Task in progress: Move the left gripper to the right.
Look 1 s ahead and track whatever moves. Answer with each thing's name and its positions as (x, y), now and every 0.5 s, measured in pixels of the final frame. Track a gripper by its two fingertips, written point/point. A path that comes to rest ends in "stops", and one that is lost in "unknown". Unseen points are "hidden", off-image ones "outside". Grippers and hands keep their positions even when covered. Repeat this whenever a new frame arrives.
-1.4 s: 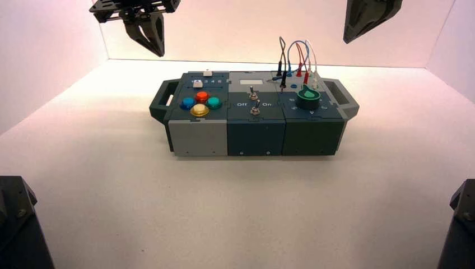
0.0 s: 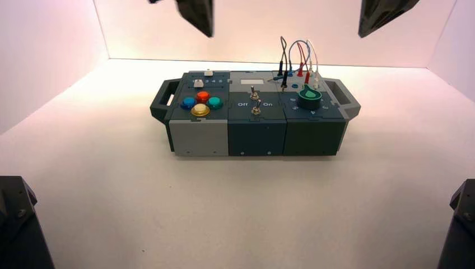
robot's left gripper: (214, 33)/(214, 33) (263, 48)/(263, 48) (278, 52)/(278, 52)
robot's right gripper: (367, 29)/(367, 29) (394, 24)/(394, 24) (395, 28)/(395, 28)

